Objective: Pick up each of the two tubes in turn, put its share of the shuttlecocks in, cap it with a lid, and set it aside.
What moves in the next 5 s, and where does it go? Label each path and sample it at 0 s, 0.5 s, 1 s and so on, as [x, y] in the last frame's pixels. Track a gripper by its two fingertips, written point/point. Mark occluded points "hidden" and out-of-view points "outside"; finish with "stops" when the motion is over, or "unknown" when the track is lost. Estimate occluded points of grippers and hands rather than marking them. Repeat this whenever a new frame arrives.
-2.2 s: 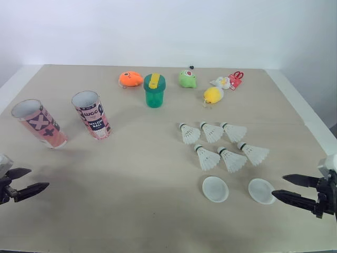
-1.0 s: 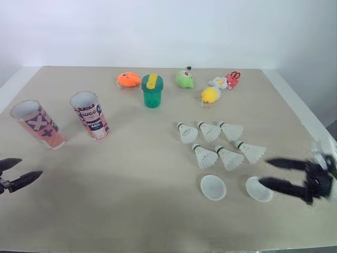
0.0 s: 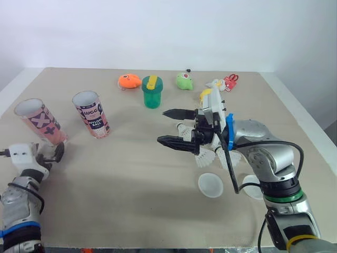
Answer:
pink shuttlecock tube: [41, 123] [43, 120] [41, 120] [53, 131] [77, 150] [99, 161] [102, 160] [105, 160] [107, 160] [108, 160] [111, 160]
white shuttlecock: [203, 155] [202, 155] [202, 155] [201, 155] [202, 155] [201, 155] [199, 151] [199, 149] [202, 148] [205, 147] [206, 145]
white shuttlecock: [227, 157] [227, 157] [226, 158] [226, 157] [227, 157] [226, 157] [227, 157] [227, 157] [227, 157] [227, 157] [233, 152]
left gripper: [38, 143]/[63, 142] [47, 134]/[70, 132] [46, 132]/[69, 130] [53, 142]/[70, 148] [67, 159]/[74, 177] [82, 164]/[87, 182] [85, 164]/[91, 181] [88, 163]/[94, 181] [90, 164]/[97, 181] [92, 164]/[98, 181] [94, 164]/[101, 182]
right gripper: [162, 113]/[157, 139] [160, 118]/[154, 142] [163, 124]/[154, 147] [181, 136]/[168, 156] [209, 152]/[189, 169] [200, 156]/[180, 168] [198, 154]/[183, 156] [198, 155]/[189, 154] [201, 153]/[188, 152] [203, 148]/[182, 147] [205, 145]/[185, 143]

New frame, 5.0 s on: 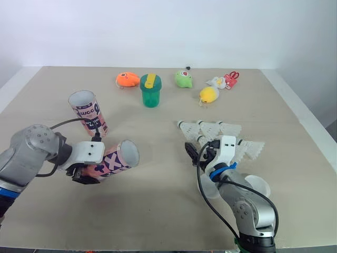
pink shuttlecock tube: [111, 160] [111, 160] [112, 161] [113, 161] [115, 161] [115, 161] [116, 161] [116, 161] [116, 161] [117, 160] [118, 159]
white shuttlecock: [206, 145] [202, 143] [197, 140] [180, 142] [144, 149] hidden hidden hidden hidden hidden hidden
white shuttlecock: [189, 130] [189, 130] [189, 130] [189, 130] [189, 130] [189, 130] [189, 130] [187, 129] [173, 127] [147, 140] [133, 151]
white shuttlecock: [251, 148] [251, 145] [252, 142] stops
left gripper: [94, 164]/[101, 182] [95, 165]/[102, 183] [96, 165]/[103, 183] [97, 165]/[104, 183] [99, 165]/[106, 183] [99, 165]/[107, 183] [100, 165]/[108, 183] stops
right gripper: [205, 145]/[185, 143] [199, 144]/[186, 143] [194, 142]/[186, 142] [177, 143]/[173, 148] [144, 148]/[140, 161] [180, 139]/[164, 148] [193, 132]/[173, 135] [184, 127]/[172, 128] [167, 127]/[163, 128] [143, 138]/[140, 147] [178, 132]/[168, 147]

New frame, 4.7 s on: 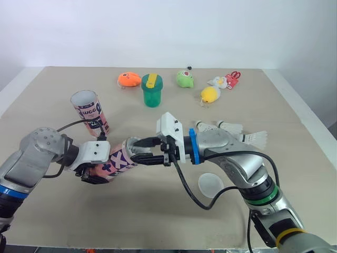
pink shuttlecock tube: [117, 159] [118, 159] [125, 158] [124, 158] stops
white shuttlecock: [234, 148] [234, 148] [236, 149] [236, 148] [236, 148] [203, 146] [169, 144] [145, 145] [135, 151] stops
right gripper: [133, 144]/[130, 158] [208, 124]/[194, 140] [254, 154]/[238, 165] [246, 150]/[227, 160] [237, 146]/[217, 154] [201, 147]/[187, 154] [165, 149]/[158, 153] [144, 145]/[142, 148] [147, 134]/[145, 138] [130, 150]/[131, 153] [137, 139]/[137, 143]

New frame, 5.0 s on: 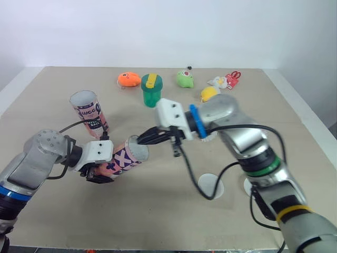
pink shuttlecock tube: [122, 157] [151, 133] [157, 134] [158, 142] [157, 147] stops
white shuttlecock: [133, 150] [154, 121] [158, 122] [158, 132] [157, 137] [157, 137] hidden hidden hidden hidden hidden
white round plastic lid: [211, 186] [211, 186] [210, 185] [209, 184] [203, 168] [174, 136] [157, 128] [157, 132] stops
left gripper: [106, 163]/[114, 181] [144, 143]/[156, 159] [153, 144]/[167, 158] [155, 151]/[170, 163] [156, 154]/[171, 165] stops
right gripper: [137, 139]/[137, 143] [195, 148]/[196, 165] [205, 157]/[206, 171] [204, 166]/[204, 174] [198, 156]/[198, 159] [169, 122]/[168, 126] [152, 114]/[151, 118] [152, 119]/[152, 123] [153, 120]/[153, 124] [156, 119]/[157, 123] [152, 120]/[153, 124]

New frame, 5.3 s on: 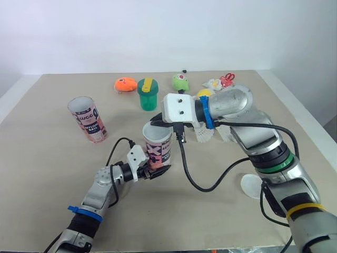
white shuttlecock: [249, 140] hidden hidden hidden [234, 139] hidden hidden hidden hidden [250, 142] [249, 143]
right gripper: [150, 120]/[151, 124] [148, 121]/[148, 125] [146, 123]/[146, 126] [143, 125]/[144, 128] [144, 121]/[143, 131] [147, 110]/[146, 131] [147, 110]/[147, 130] [147, 127]/[147, 131] [150, 133]/[151, 137] [156, 135]/[157, 138] [156, 137]/[157, 140]

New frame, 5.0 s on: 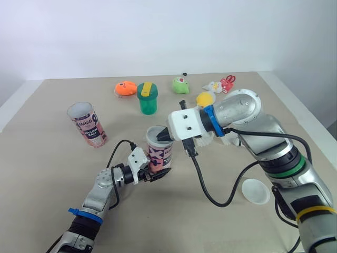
pink shuttlecock tube: [160, 150] [160, 151] [160, 152] [159, 153] [159, 153] [156, 153] [155, 153] [157, 153] [157, 154] stops
white round plastic lid: [160, 136] [160, 138] [161, 139] [160, 140] [159, 140] [156, 140] [154, 139] [156, 140] [157, 141] stops
right gripper: [156, 137]/[157, 140] [156, 138]/[158, 141] [157, 139]/[159, 143] [156, 140]/[157, 143] [154, 140]/[155, 143] [149, 140]/[150, 143] [146, 139]/[146, 143] [147, 140]/[148, 144] [149, 141]/[150, 145] [150, 142]/[152, 146] [151, 143]/[153, 147]

